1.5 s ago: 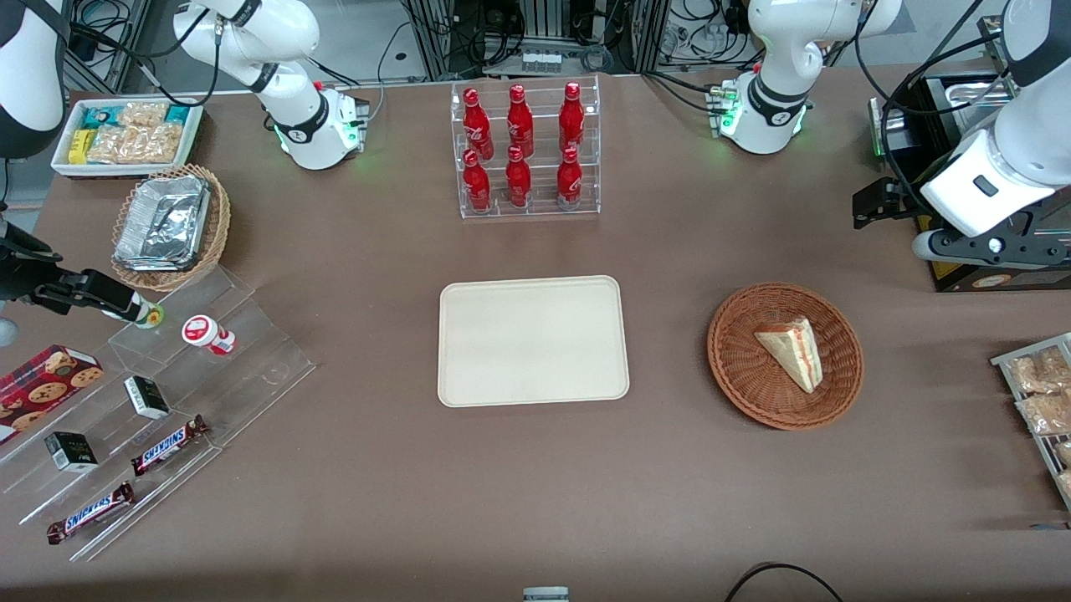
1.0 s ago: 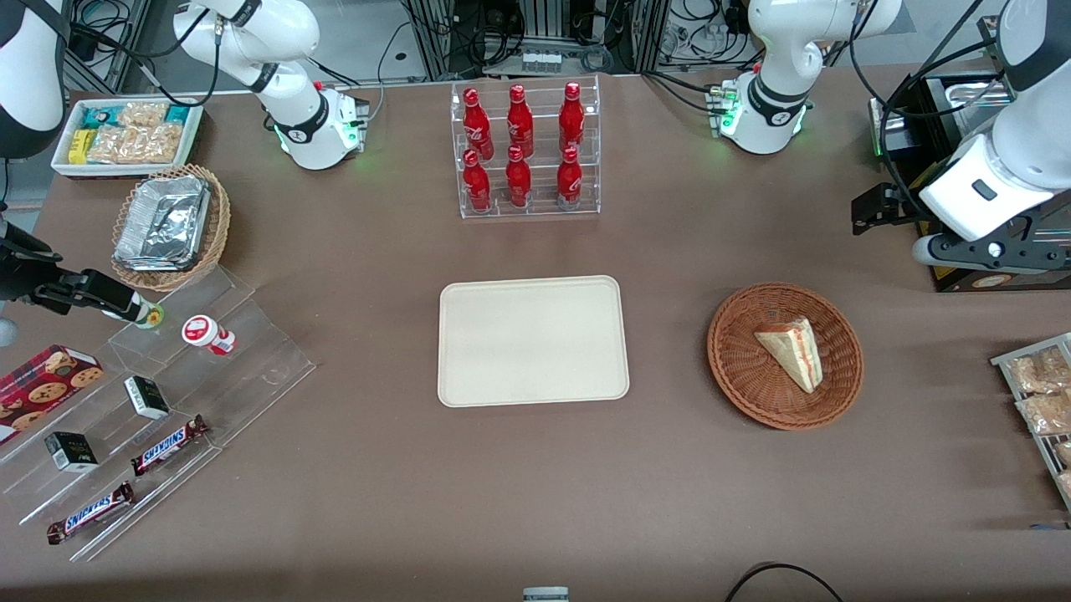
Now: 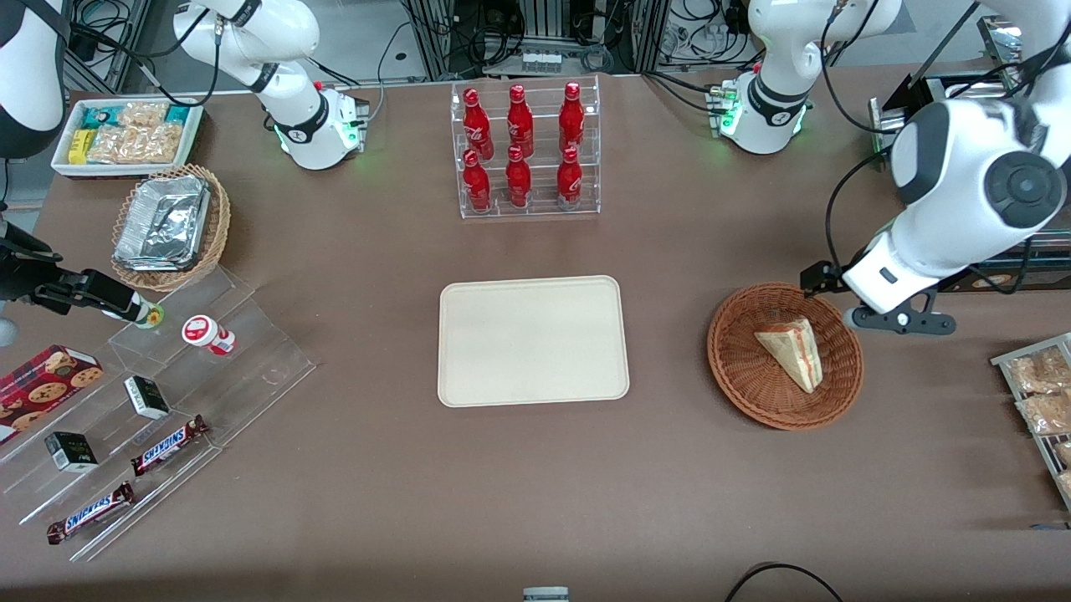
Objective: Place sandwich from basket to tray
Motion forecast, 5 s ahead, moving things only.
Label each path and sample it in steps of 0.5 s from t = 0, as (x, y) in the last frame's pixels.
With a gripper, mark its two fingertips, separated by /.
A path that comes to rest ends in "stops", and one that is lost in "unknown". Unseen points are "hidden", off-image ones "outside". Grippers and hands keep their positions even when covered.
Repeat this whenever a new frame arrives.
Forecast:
wedge sandwich: (793, 351) (793, 351) (793, 351) (793, 351) (793, 351) (793, 351) (795, 353) (790, 351) (732, 350) (656, 350) (594, 347)
gripper: (809, 294)/(865, 299) (799, 313)/(850, 317) (796, 328)/(844, 321) (793, 345)/(831, 323) (786, 347)/(822, 323) (778, 349)/(813, 326) (784, 345)/(800, 334) (790, 339)/(798, 335) (734, 330)/(742, 328) (646, 321)/(655, 320) (578, 320)/(587, 319)

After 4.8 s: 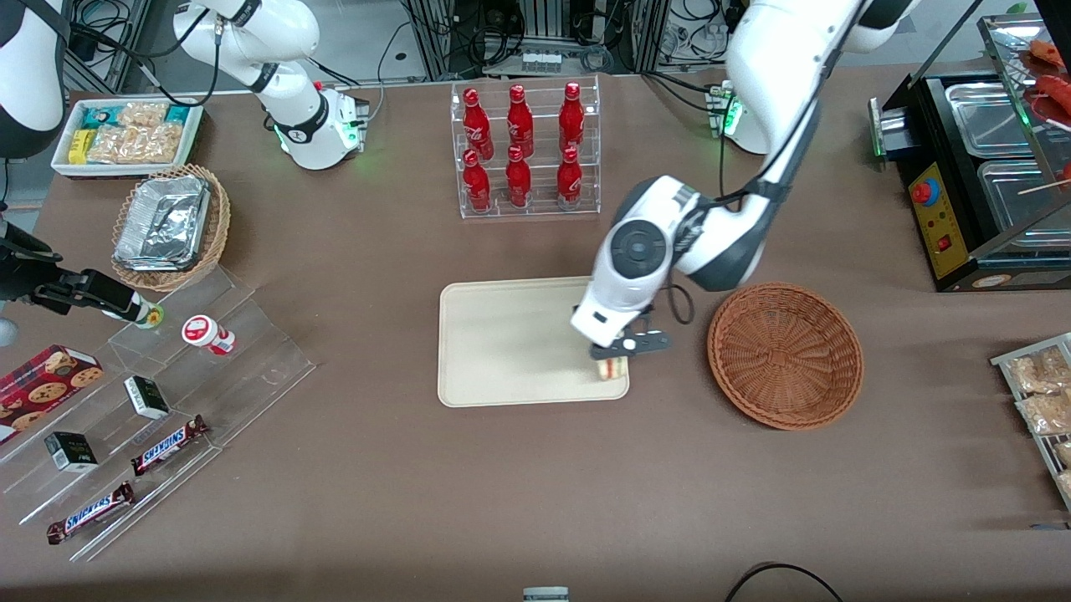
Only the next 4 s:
wedge sandwich: (609, 350) (571, 342) (539, 336) stops
gripper: (603, 322)/(611, 321) (545, 316)/(553, 314) (537, 317)/(545, 316) (535, 320)/(542, 318) (515, 323)/(548, 317) (514, 328)/(561, 317) (549, 328)/(602, 320) (631, 339)/(685, 331) (716, 323)/(774, 321)

